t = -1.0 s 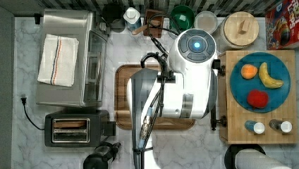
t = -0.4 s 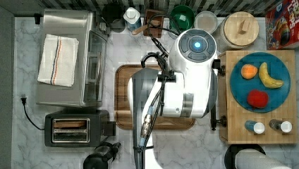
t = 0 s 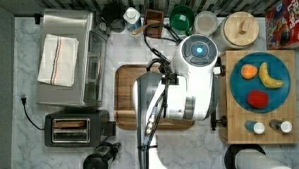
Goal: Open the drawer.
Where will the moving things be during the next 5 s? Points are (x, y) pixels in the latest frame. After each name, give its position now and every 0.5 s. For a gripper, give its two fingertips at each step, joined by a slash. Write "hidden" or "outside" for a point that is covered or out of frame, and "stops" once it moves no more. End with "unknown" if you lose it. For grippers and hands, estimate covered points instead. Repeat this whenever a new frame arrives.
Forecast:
wooden drawer with black handle: (250, 97) (250, 97) (250, 97) (250, 97) (250, 97) (250, 97) (250, 97) (249, 97) (246, 97) (239, 97) (224, 97)
gripper: (189, 86)/(170, 72) (207, 93)/(185, 86) (231, 105)/(208, 99) (234, 110)/(213, 104) (230, 95)/(209, 91) (223, 94)/(202, 90) (222, 100)/(203, 97) (220, 101)/(200, 98) (214, 100)/(195, 95) (205, 98)/(187, 95) (189, 97)/(170, 95)

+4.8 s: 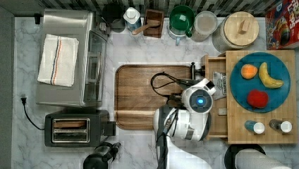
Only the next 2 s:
wooden drawer with black handle: (231, 97) (215, 97) (205, 97) stops
gripper: (197, 97)/(179, 95) (176, 97)/(157, 94) (171, 96)/(153, 94) stops

